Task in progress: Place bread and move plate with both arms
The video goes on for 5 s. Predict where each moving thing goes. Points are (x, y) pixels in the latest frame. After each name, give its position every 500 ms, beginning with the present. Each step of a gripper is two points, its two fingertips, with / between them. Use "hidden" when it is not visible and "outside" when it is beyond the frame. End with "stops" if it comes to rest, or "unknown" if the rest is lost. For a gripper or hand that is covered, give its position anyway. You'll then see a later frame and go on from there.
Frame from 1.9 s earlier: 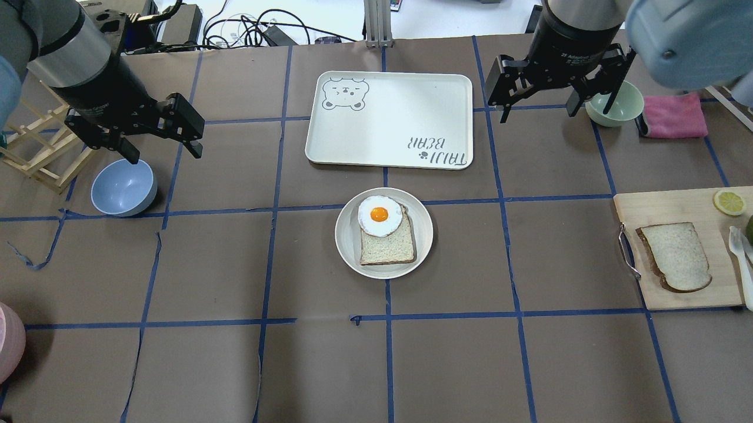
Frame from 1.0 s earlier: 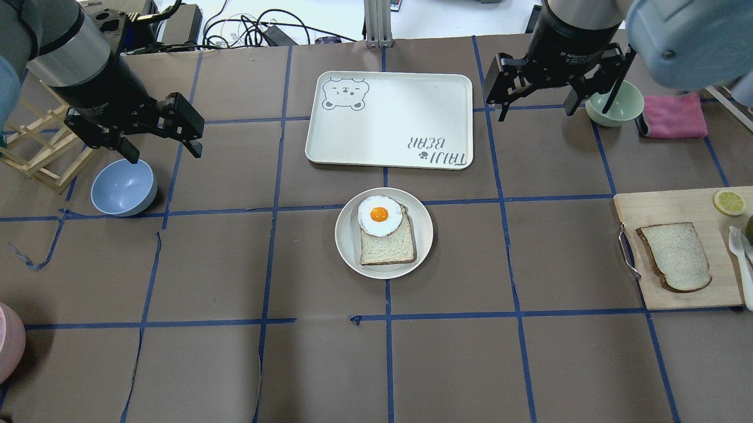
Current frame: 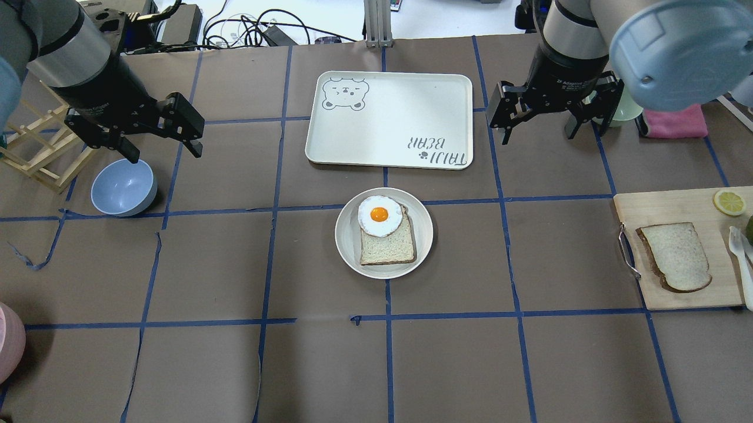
robot's right gripper: (506, 139)/(566, 135) (546, 165)/(602, 162) (600, 204)/(652, 199) (625, 241)/(667, 235) (641, 249)/(661, 246) (645, 252)/(664, 248) (648, 255)/(664, 252) (655, 256)/(658, 255) (660, 254)/(661, 254) (668, 252)/(669, 252) (673, 239)/(674, 239)

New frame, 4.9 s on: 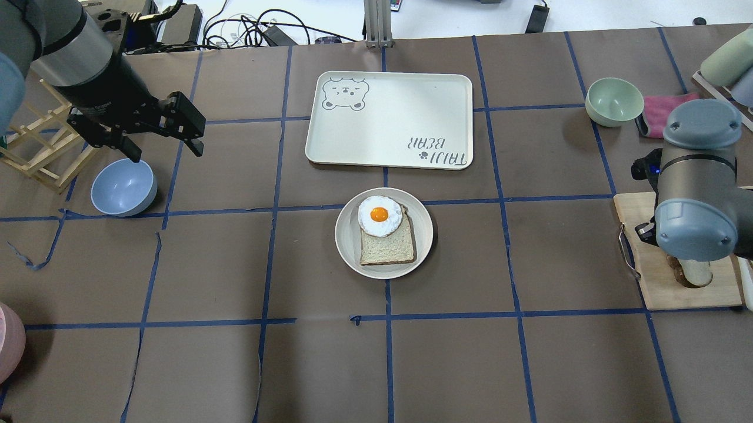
bread slice with dark crust: (689, 253) (671, 236) (642, 223) (536, 220) (431, 229) (401, 231) (386, 225) stops
robot's left gripper: (141, 158)/(198, 152) (141, 158)/(198, 152) (141, 157)/(198, 152) (141, 157)/(199, 152) (141, 158)/(199, 152) (141, 158)/(198, 152) (143, 160)/(200, 155) (144, 162)/(201, 156) (150, 164)/(206, 159) (165, 174)/(217, 169) (219, 181)/(261, 175)
robot's right gripper: (672, 244)/(673, 244) (669, 219)/(670, 219) (628, 194)/(629, 194) (487, 201)/(488, 201) (404, 216)/(404, 216) (392, 218)/(393, 219) (386, 222)/(387, 222) (371, 208)/(393, 208) (427, 155)/(477, 146) (466, 134)/(525, 127) (474, 129)/(536, 122)

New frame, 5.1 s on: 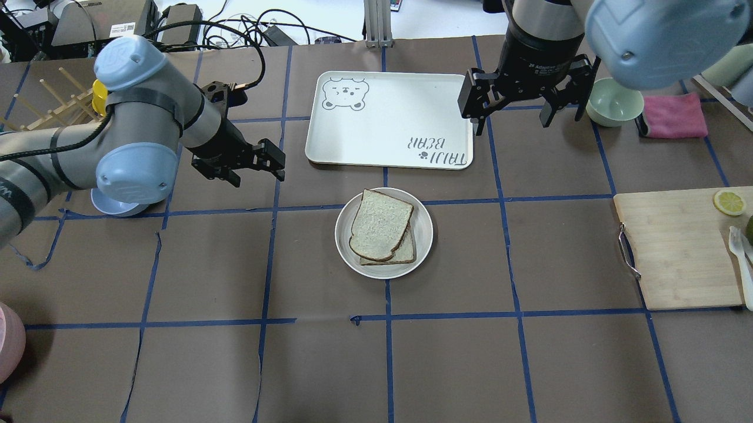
bread slice with dark crust: (380, 226) (380, 226) (380, 226) (380, 226) (378, 224) (377, 217) (375, 199) (371, 171) (379, 120) (385, 105) (387, 105)
round white plate: (384, 233) (384, 233) (384, 233) (384, 233) (382, 232) (380, 226) (378, 208) (373, 180) (379, 130) (383, 113) (386, 113)
square bread slice: (387, 236) (387, 236) (387, 236) (387, 236) (385, 234) (384, 228) (382, 211) (377, 184) (383, 134) (387, 118) (389, 118)
robot's left gripper: (237, 183)/(278, 177) (283, 198)/(322, 196) (310, 214)/(337, 213) (323, 224)/(345, 223) (328, 229)/(341, 228) (332, 224)/(334, 224) (328, 204)/(330, 203) (321, 173)/(323, 173) (329, 125)/(330, 125) (338, 112)/(340, 112) (337, 114)/(344, 112)
robot's right gripper: (480, 129)/(541, 122) (525, 123)/(586, 116) (539, 119)/(602, 113) (526, 129)/(587, 121) (520, 133)/(581, 125) (521, 129)/(582, 121) (521, 119)/(582, 110) stops

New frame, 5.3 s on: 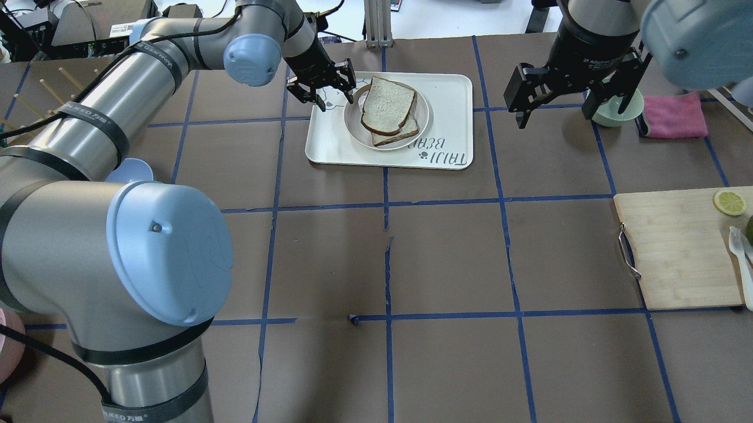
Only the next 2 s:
robot's left gripper: (325, 108)/(347, 102) (259, 90)/(301, 83) (203, 87)/(255, 79) (190, 131)/(245, 122) (181, 158)/(237, 149)

